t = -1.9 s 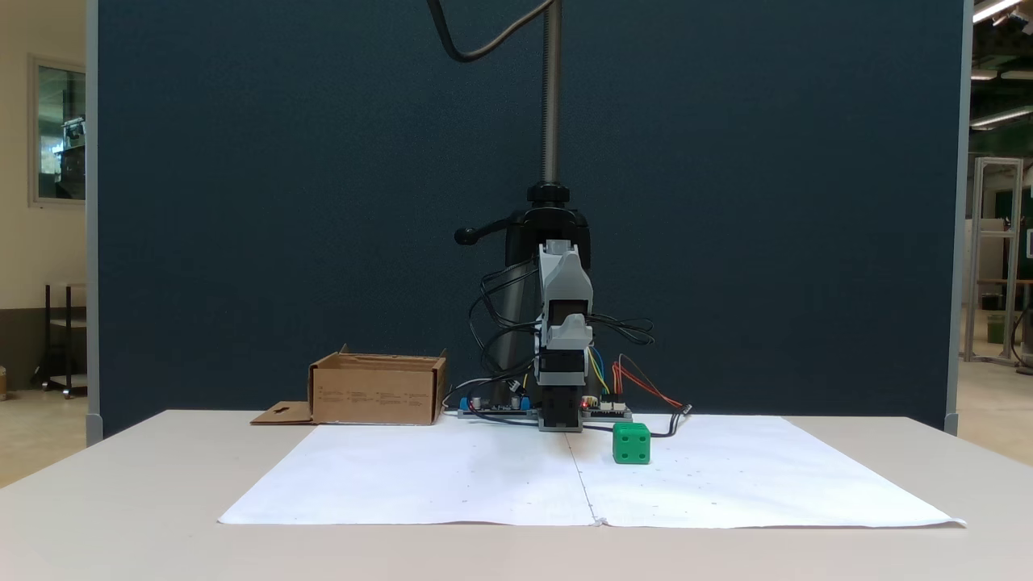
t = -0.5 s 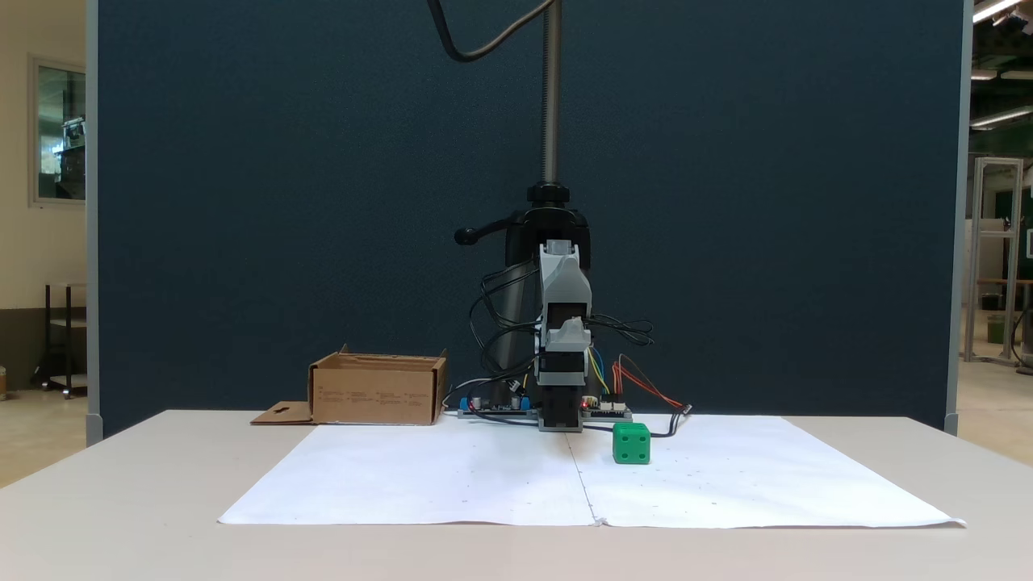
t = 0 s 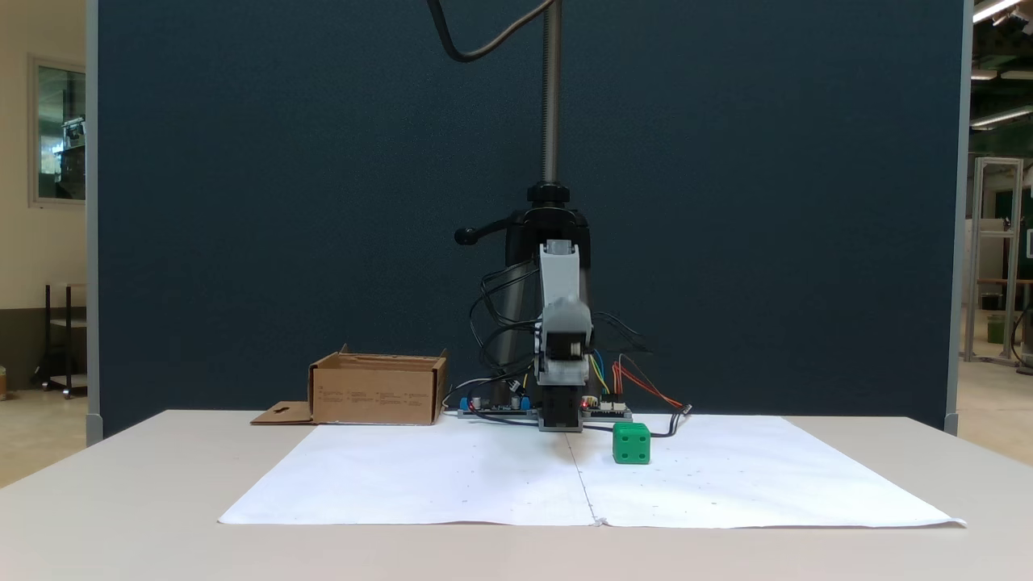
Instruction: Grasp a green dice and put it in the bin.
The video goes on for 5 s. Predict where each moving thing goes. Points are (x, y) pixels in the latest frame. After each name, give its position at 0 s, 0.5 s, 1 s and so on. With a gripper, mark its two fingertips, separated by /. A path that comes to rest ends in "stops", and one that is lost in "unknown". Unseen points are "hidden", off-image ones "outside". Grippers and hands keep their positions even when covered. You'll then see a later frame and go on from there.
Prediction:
robot gripper: (565, 300)/(565, 368) (576, 287)/(575, 359) (581, 311)/(578, 357) (578, 331)/(576, 344) (604, 332)/(604, 344) (618, 349)/(617, 352) (620, 358)/(617, 361) (625, 365)/(621, 370) (631, 381)/(626, 386) (632, 392)/(626, 395) (633, 403)/(626, 404)

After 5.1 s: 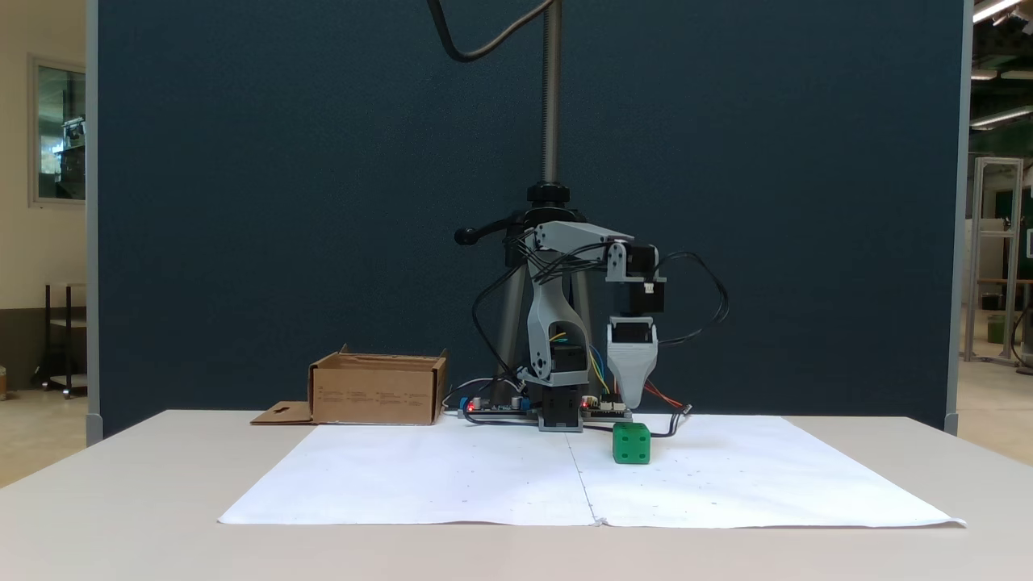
green dice: (631, 444) (631, 444) (631, 444) (631, 444) (631, 444) (631, 444) (631, 444) (631, 444) (631, 444) (631, 444) (611, 398)
robot gripper: (633, 408)/(626, 408) (630, 416)/(625, 415) (628, 416)/(623, 416) (629, 423)/(624, 421) (630, 429)/(625, 425) (634, 439)/(630, 436) (636, 457)/(630, 447) (623, 463)/(620, 452) (626, 464)/(623, 453) (628, 465)/(625, 454) (604, 417)/(605, 407)

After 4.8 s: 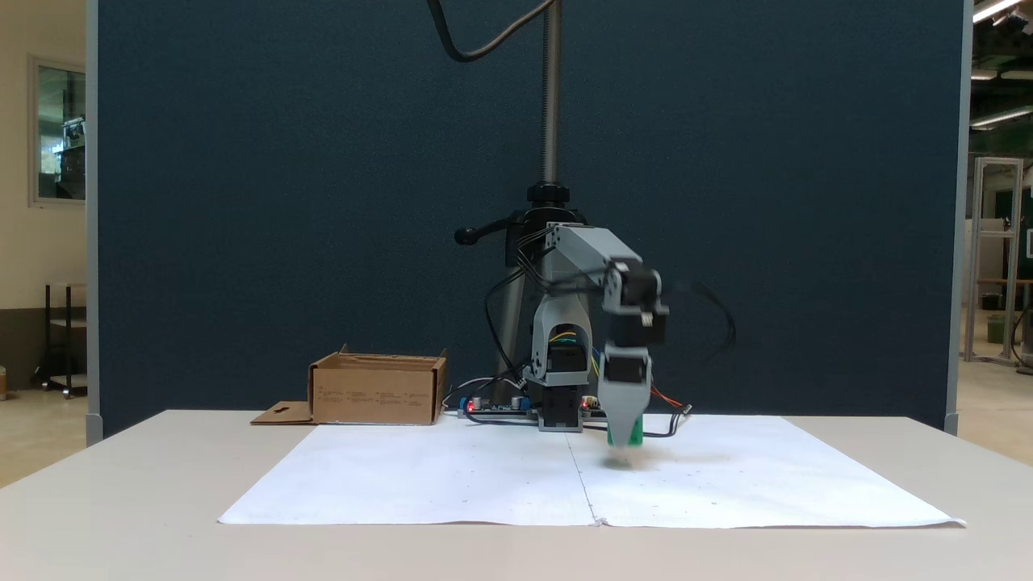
green dice: (625, 426) (591, 355) (506, 340) (421, 325) hidden hidden hidden hidden hidden hidden hidden
robot gripper: (620, 445)/(618, 436) (579, 374)/(584, 365) (491, 355)/(509, 352) (402, 335)/(434, 339) (356, 326)/(401, 336) (358, 297)/(409, 321) (437, 253)/(468, 296) (541, 272)/(545, 324) (563, 336)/(562, 388) (565, 396)/(563, 444) (573, 374)/(570, 439)

